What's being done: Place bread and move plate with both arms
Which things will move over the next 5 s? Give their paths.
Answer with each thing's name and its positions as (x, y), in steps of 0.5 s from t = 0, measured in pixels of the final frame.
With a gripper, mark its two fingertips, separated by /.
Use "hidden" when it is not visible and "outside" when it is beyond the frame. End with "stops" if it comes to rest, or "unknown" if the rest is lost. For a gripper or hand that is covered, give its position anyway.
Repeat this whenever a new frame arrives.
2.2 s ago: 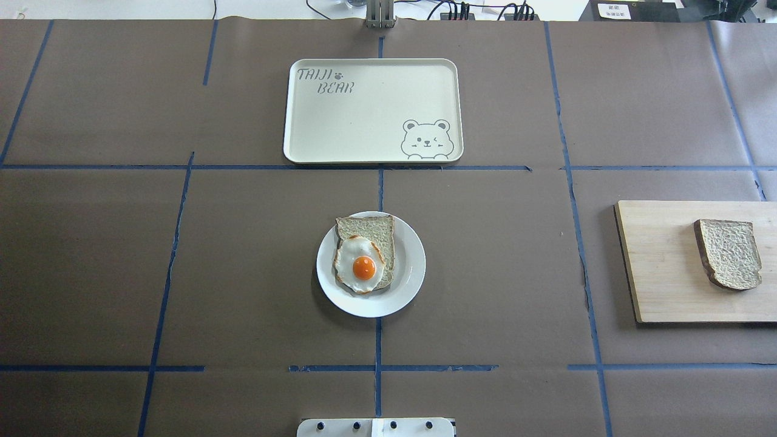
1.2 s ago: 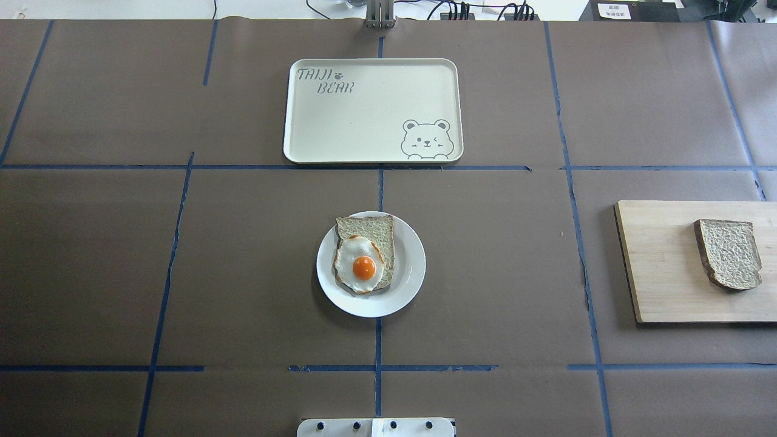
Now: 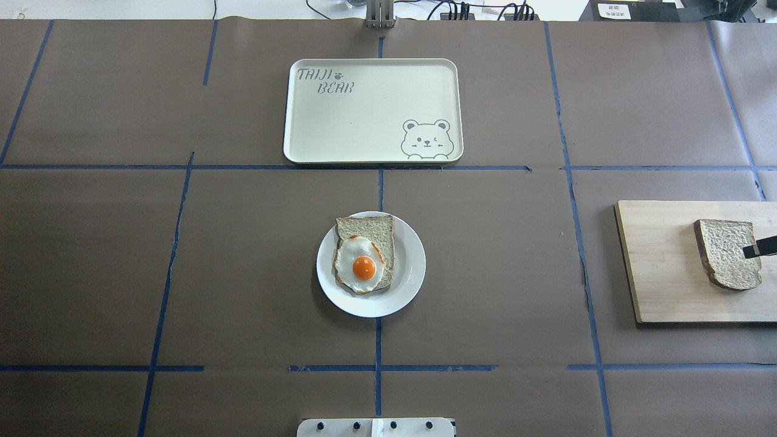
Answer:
brown bread slice: (728, 254) (728, 254) (728, 254) (727, 254) (727, 255) (718, 251) (670, 234) (583, 203) (497, 173) (416, 203) (374, 228)
robot's right gripper: (745, 253)/outside (739, 254)/(769, 253) (734, 258)/(758, 258) (741, 261)/(753, 261) (749, 263)/(752, 262) (741, 258)/(742, 258) (725, 230)/(726, 230) (653, 175)/(655, 175) (506, 176)/(508, 176) (427, 209)/(429, 210) (391, 234)/(392, 235)

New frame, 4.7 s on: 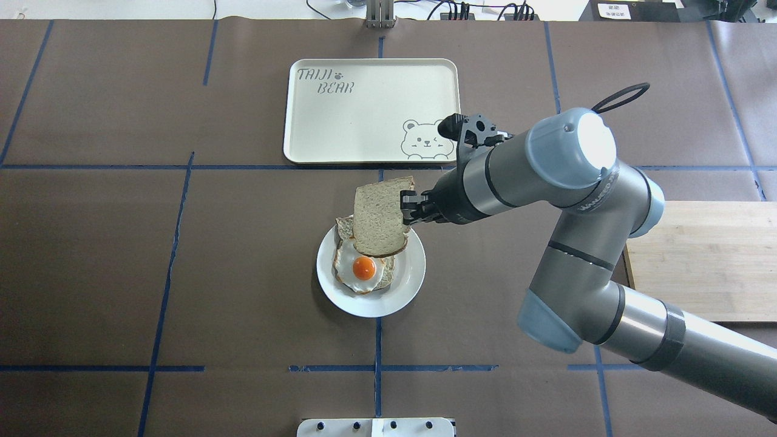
brown bread slice: (381, 217) (369, 235) (358, 253) (359, 253) (362, 253) stops
robot's left gripper: outside outside outside outside outside outside outside outside outside outside/(40, 164) (118, 200)/(154, 195)
robot's right gripper: (406, 220)/(408, 220) (383, 243)/(384, 243) (377, 261)/(379, 261) (380, 261)/(381, 261) (386, 258)/(387, 258) (389, 258)/(391, 259) (381, 240)/(416, 244) (447, 187)/(493, 189) (595, 142)/(644, 130) outside outside

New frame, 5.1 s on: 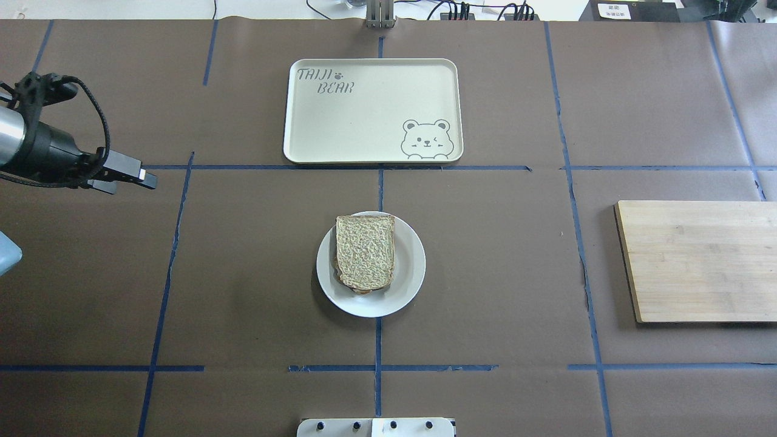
brown bread slice: (365, 252) (365, 252) (365, 252) (365, 252) (365, 252) (365, 252) (367, 252) (367, 252) (370, 240) (374, 228) (372, 191)
white round plate: (370, 263) (370, 263) (370, 263) (370, 263) (370, 263) (370, 263) (373, 263) (373, 263) (376, 253) (380, 243) (378, 206)
brown bread slice: (365, 252) (365, 252) (365, 252) (365, 252) (365, 252) (365, 252) (367, 252) (367, 252) (370, 243) (373, 233) (370, 198)
fried egg: hidden hidden hidden hidden hidden hidden hidden hidden hidden (370, 239) (368, 207)
robot's left gripper: (137, 203)/(172, 195) (224, 218)/(250, 200) (291, 255)/(312, 238) (305, 271)/(325, 257) (316, 272)/(330, 263) (320, 270)/(330, 264) (323, 272)/(329, 268) (324, 275)/(330, 271) (331, 273)/(332, 272) (336, 266)/(336, 265) (325, 217)/(325, 215)

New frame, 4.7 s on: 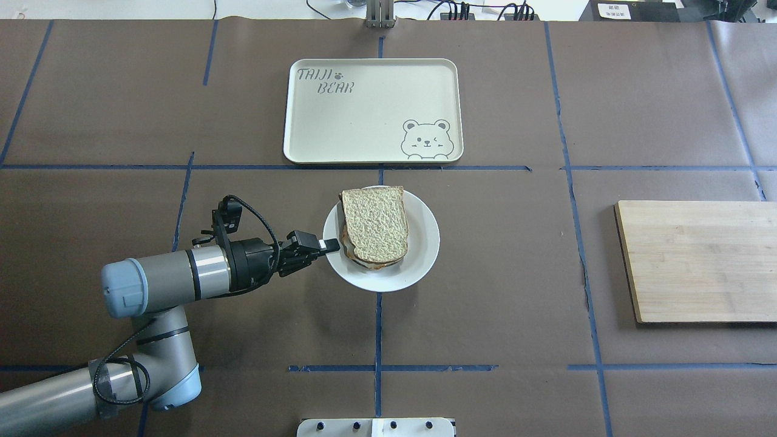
brown bread slice: (375, 223) (369, 166) (364, 109) (363, 84) (368, 90) stops
white round plate: (381, 239) (375, 181) (370, 123) (369, 97) (375, 102) stops
brown bread slice: (374, 229) (368, 174) (361, 118) (361, 92) (367, 97) stops
fried egg: (370, 239) (366, 182) (362, 124) (362, 98) (368, 103) stops
robot's left gripper: (334, 253)/(334, 252) (322, 182)/(323, 180) (322, 129)/(323, 127) (339, 114)/(339, 112) (343, 122)/(344, 121) (336, 134)/(347, 115) (293, 125)/(317, 98) (204, 116)/(247, 108) (41, 110)/(92, 128) outside outside

